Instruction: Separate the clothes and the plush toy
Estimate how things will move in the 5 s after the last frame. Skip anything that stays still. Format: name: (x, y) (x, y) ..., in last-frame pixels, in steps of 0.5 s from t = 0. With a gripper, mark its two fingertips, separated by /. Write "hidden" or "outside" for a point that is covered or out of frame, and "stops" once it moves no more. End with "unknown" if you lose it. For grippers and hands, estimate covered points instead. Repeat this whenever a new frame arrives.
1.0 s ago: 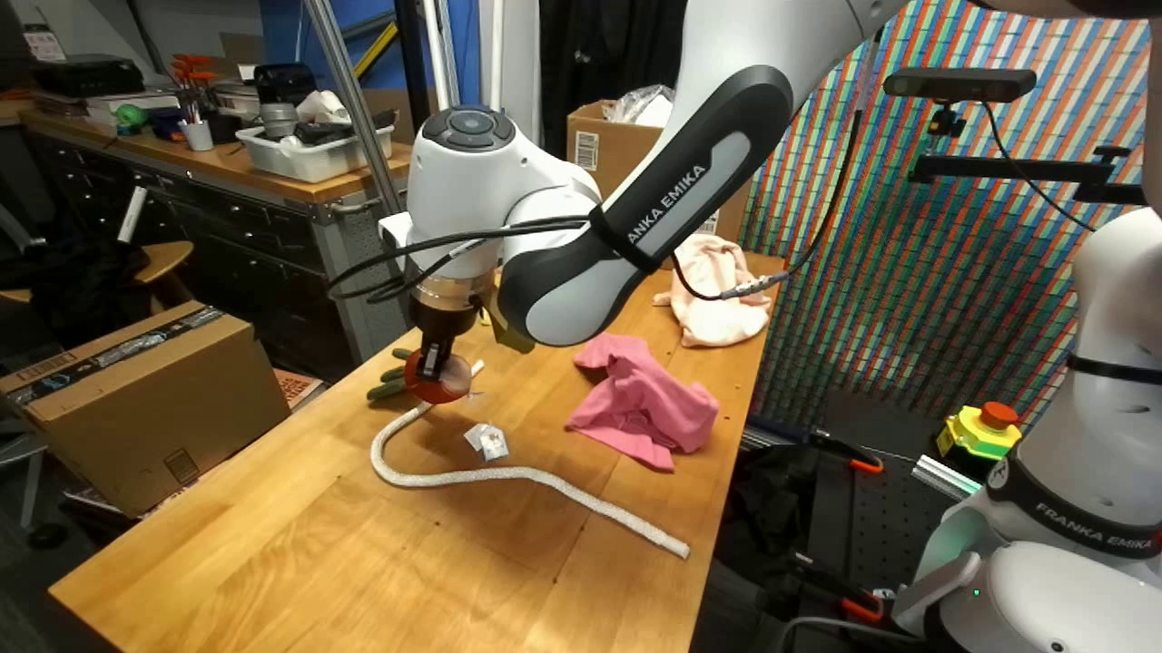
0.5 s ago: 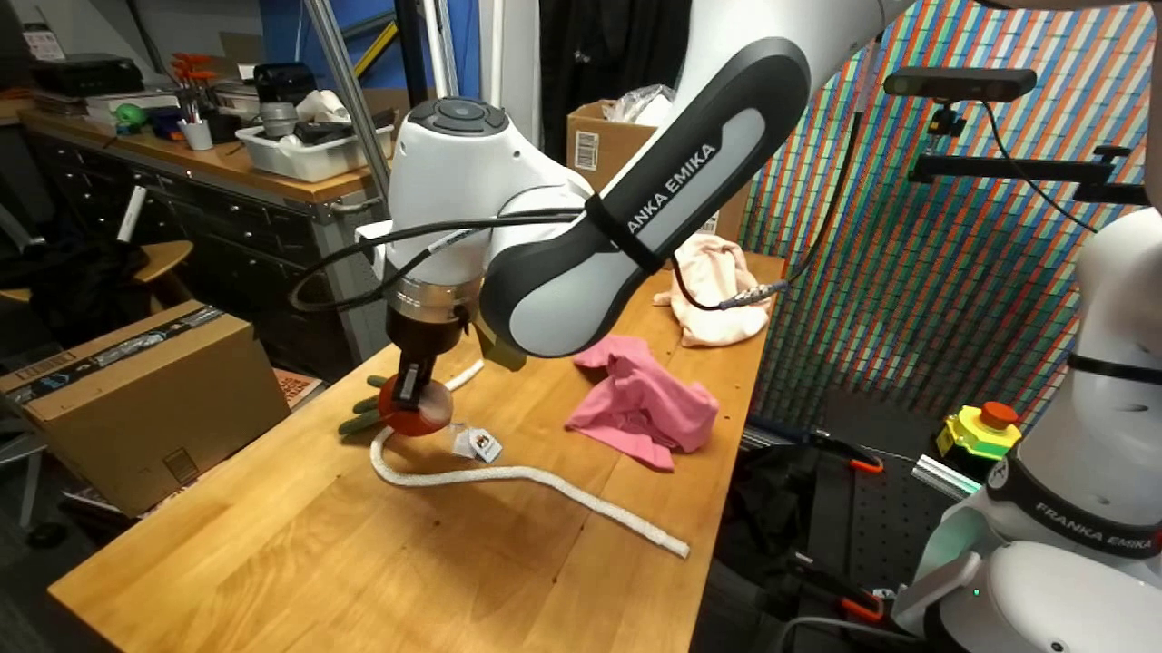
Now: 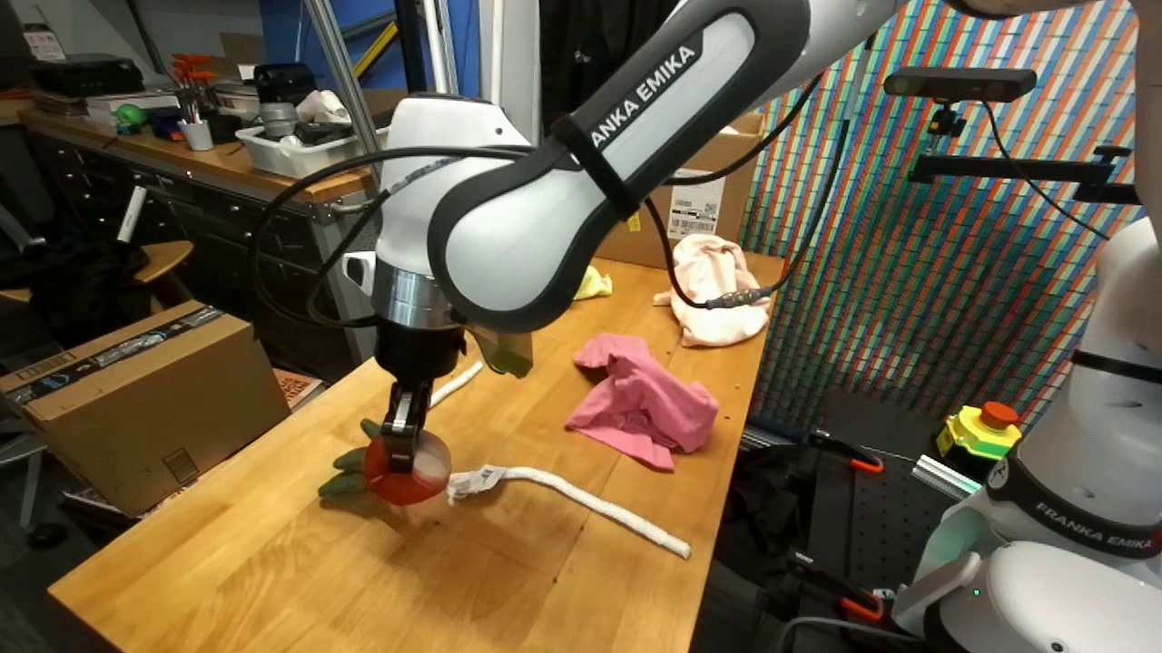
red plush radish with green leaves: (394, 468) (401, 490) (412, 515) (432, 550) (448, 602) (467, 637) (477, 648) (475, 648) (469, 644) (463, 640) (461, 639)
gripper: (404, 457)/(401, 466) (408, 472)/(406, 480) (417, 496)/(415, 504) (442, 528)/(439, 535) (453, 592)/(451, 601) outside outside outside outside (505, 588)/outside (482, 481)/(472, 539)

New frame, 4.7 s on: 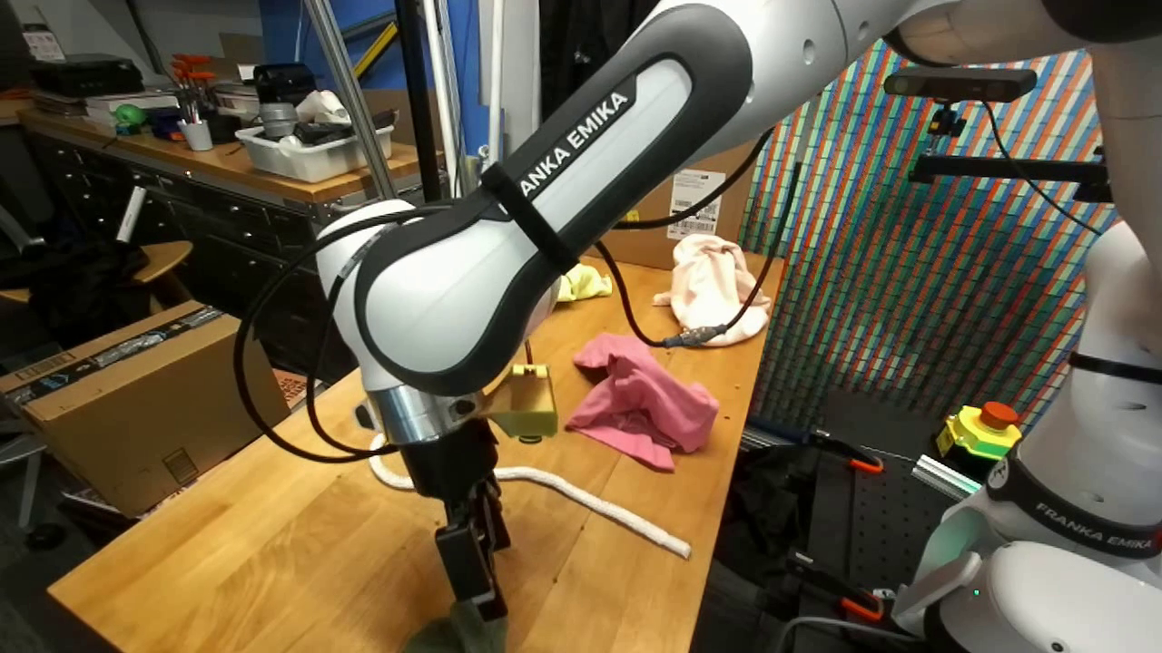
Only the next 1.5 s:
gripper: (501, 545)/(497, 608) (473, 446)/(461, 501) (499, 289)/(480, 325) (603, 194)/(592, 219)

